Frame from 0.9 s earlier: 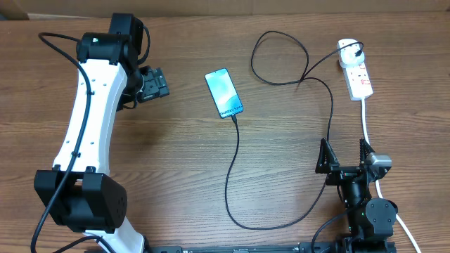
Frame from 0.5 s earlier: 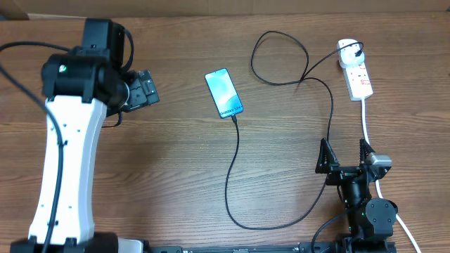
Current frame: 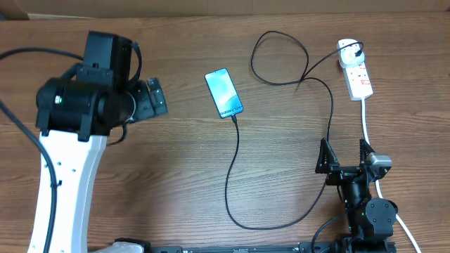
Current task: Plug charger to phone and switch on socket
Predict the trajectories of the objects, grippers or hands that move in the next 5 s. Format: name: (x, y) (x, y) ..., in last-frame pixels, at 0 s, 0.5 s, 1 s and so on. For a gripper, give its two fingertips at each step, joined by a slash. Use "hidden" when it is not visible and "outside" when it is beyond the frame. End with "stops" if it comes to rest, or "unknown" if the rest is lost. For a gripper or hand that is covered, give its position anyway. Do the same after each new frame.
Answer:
robot's left gripper: (115, 113)/(157, 100) (131, 128)/(171, 125) (135, 156)/(173, 158) (120, 155)/(160, 157) (124, 143)/(164, 148) (108, 139)/(149, 139) (111, 141)/(150, 140) (114, 149)/(153, 147) stops

